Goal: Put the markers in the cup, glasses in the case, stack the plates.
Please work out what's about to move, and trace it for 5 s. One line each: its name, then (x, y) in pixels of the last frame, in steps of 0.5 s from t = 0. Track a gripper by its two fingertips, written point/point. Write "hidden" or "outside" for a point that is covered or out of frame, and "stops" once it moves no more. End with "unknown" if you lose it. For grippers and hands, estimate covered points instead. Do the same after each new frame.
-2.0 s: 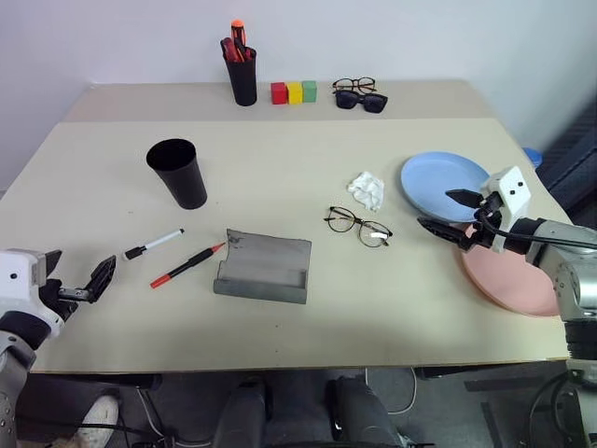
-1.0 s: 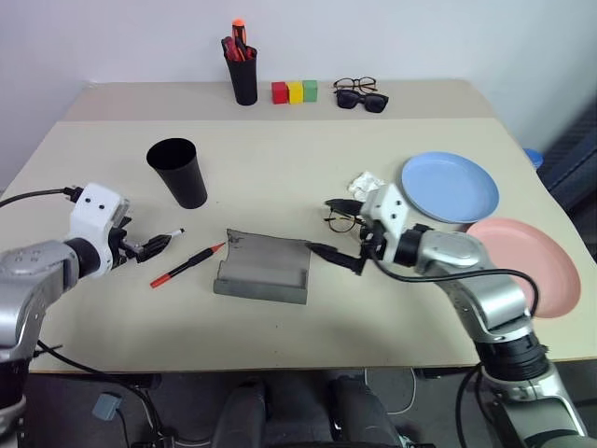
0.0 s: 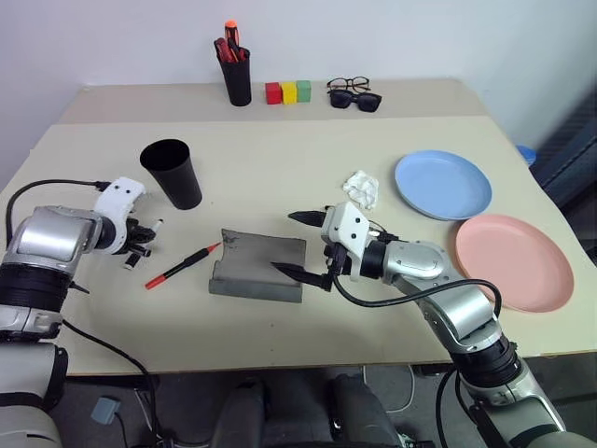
white marker with black cap: (144, 245) (67, 82) hidden hidden hidden hidden hidden hidden hidden hidden hidden
red and black marker: (183, 265) (191, 261) (187, 263) (182, 264) (182, 265) (183, 267) (184, 269) (173, 224) (164, 180) hidden hidden
blue plate: (443, 185) (456, 188) (449, 185) (441, 182) (441, 183) (440, 183) (439, 184) (442, 184) (446, 185) stops
left gripper: (149, 231)/(156, 234) (58, 73)/(72, 70) (96, 95)/(118, 94) (133, 118)/(164, 118) (148, 154)/(173, 155) (172, 202)/(188, 205) (196, 251)/(203, 256) (175, 202)/(187, 205) (155, 153)/(174, 155) (130, 113)/(167, 114) (202, 193)/(221, 217)
right gripper: (287, 216)/(271, 262) (270, 177)/(245, 220) (272, 166)/(244, 203) (274, 154)/(243, 186) (279, 166)/(251, 202) (286, 181)/(263, 222) (292, 196)/(274, 242) (280, 186)/(260, 232) (265, 171)/(240, 215) (254, 159)/(225, 203) (302, 184)/(282, 228)

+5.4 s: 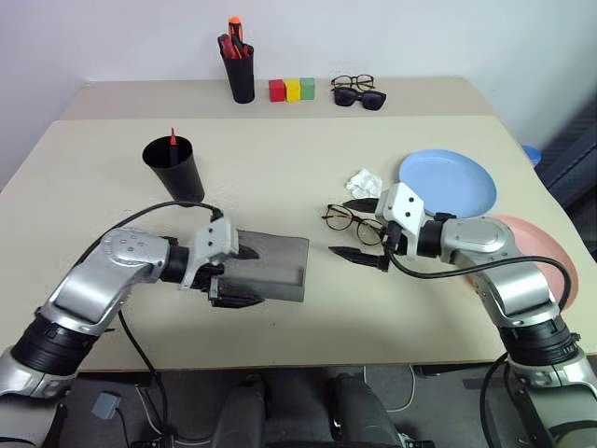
gray glasses case: (261, 265) (261, 257) (268, 226) (271, 234) (269, 234) (269, 234) (269, 234) (263, 235) (267, 235) stops
round thin-framed glasses: (355, 225) (355, 225) (357, 225) (357, 225) (354, 224) (356, 221) (354, 221) (274, 206) (275, 219) (276, 232) (273, 242)
left gripper: (260, 257)/(265, 300) (258, 278)/(263, 288) (263, 248)/(269, 258) (285, 220)/(288, 247) (212, 231)/(230, 254) (211, 233)/(231, 257) (214, 217)/(237, 237) (174, 241)/(200, 259) (196, 223)/(214, 237) (218, 206)/(228, 214) (253, 181)/(256, 184)
right gripper: (341, 204)/(328, 247) (344, 204)/(327, 247) (343, 200)/(326, 241) (351, 199)/(332, 239) (366, 211)/(346, 231) (359, 214)/(355, 218) (358, 214)/(354, 218) (279, 195)/(275, 200) (287, 194)/(281, 212) (295, 194)/(287, 224) (304, 199)/(295, 242)

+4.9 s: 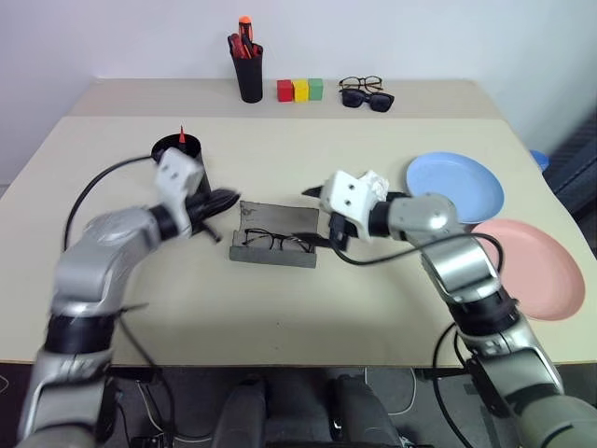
red and black marker: (184, 158) (172, 161) (171, 161) (171, 161) (171, 161) (171, 161) (172, 161) (176, 162) stops
gray glasses case: (275, 235) (268, 237) (266, 245) (264, 252) stops
blue plate: (455, 188) (445, 182) (444, 182) (444, 182) (444, 182) (444, 182) (452, 170) (488, 188) (525, 249) (528, 266) (528, 267)
left gripper: (236, 192)/(240, 196) (268, 186)/(271, 190) (264, 209)/(267, 213) (259, 234)/(262, 239) (246, 205)/(251, 211) (244, 216)/(249, 221) (250, 220)/(255, 226) (269, 216)/(273, 222) (272, 217)/(276, 223) (251, 223)/(256, 229) (248, 222)/(253, 228)
right gripper: (301, 193)/(291, 234) (312, 206)/(302, 249) (317, 201)/(305, 243) (329, 188)/(314, 227) (366, 181)/(351, 198) (389, 189)/(380, 199) (415, 190)/(410, 198) (458, 216)/(453, 225) (457, 236)/(446, 246) (373, 181)/(356, 197) (369, 183)/(363, 192)

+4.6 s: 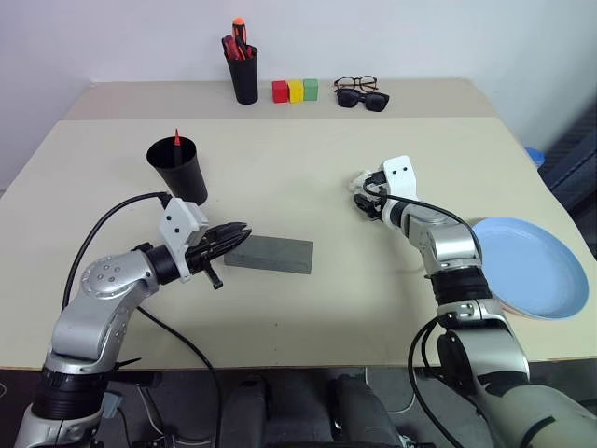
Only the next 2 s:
crumpled white tissue: (368, 189) (369, 188) (493, 199) (503, 238) (513, 263)
left gripper: (247, 224)/(252, 231) (248, 222)/(253, 228) (267, 223)/(271, 230) (194, 221)/(200, 226) (130, 227)/(138, 230)
right gripper: (366, 177)/(354, 196) (369, 184)/(365, 190) (498, 202)/(494, 209) (467, 182)/(447, 201) (436, 171)/(409, 197)

